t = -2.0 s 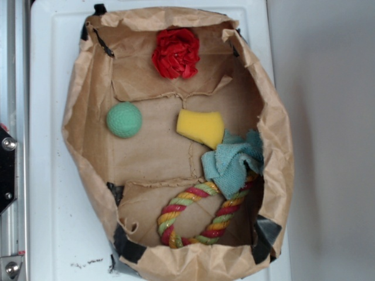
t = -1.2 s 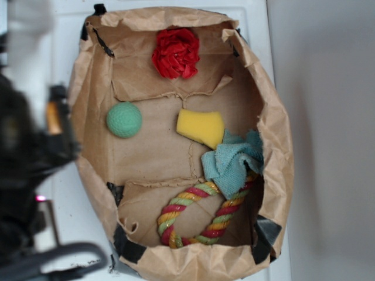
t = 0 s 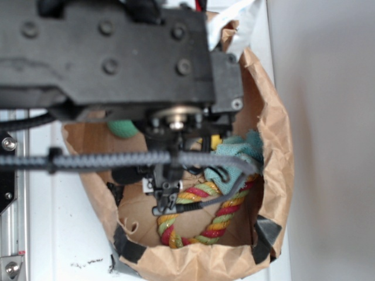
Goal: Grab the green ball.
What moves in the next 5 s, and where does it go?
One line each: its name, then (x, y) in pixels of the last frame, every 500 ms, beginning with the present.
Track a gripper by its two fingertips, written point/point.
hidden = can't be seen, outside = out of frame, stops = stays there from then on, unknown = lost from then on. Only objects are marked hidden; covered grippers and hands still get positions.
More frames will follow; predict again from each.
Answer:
green dimpled ball: (124, 120) (124, 120) (124, 120) (124, 120) (124, 120) (124, 120) (124, 120) (116, 124) (108, 125) (109, 126) (112, 133)
black robot gripper: (166, 167)/(167, 97) (158, 152)/(159, 82) (150, 149)/(151, 81) (151, 149)/(153, 84) (154, 147)/(158, 86) (159, 145)/(163, 86) (151, 133)/(157, 79) (133, 142)/(143, 88) (119, 145)/(130, 90) (117, 145)/(128, 90) (107, 150)/(116, 92)

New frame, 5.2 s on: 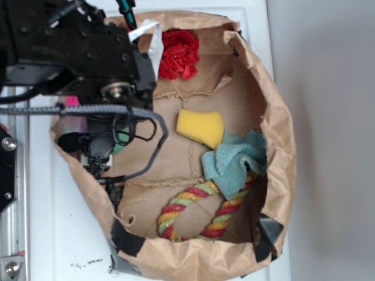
green dimpled ball: (114, 136) (146, 130) (143, 134) (144, 134) (149, 133) hidden hidden hidden hidden hidden hidden
black robot gripper: (103, 152)/(111, 93) (104, 159)/(108, 97) (117, 164)/(114, 103) (132, 161)/(130, 105) (137, 161)/(138, 107) (138, 162)/(142, 109) (142, 162)/(146, 109) (150, 161)/(151, 108) (155, 159)/(152, 108) (156, 151)/(151, 110) (154, 144)/(148, 112)

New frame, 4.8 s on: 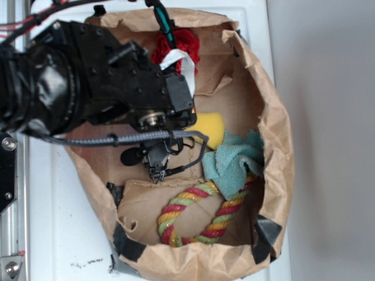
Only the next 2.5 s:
green dimpled ball: hidden hidden (154, 125) (165, 113) (166, 107) hidden
black robot gripper: (155, 144)/(149, 112) (153, 143)/(146, 111) (153, 142)/(146, 109) (164, 131)/(157, 95) (165, 126)/(158, 88) (160, 122)/(152, 82)

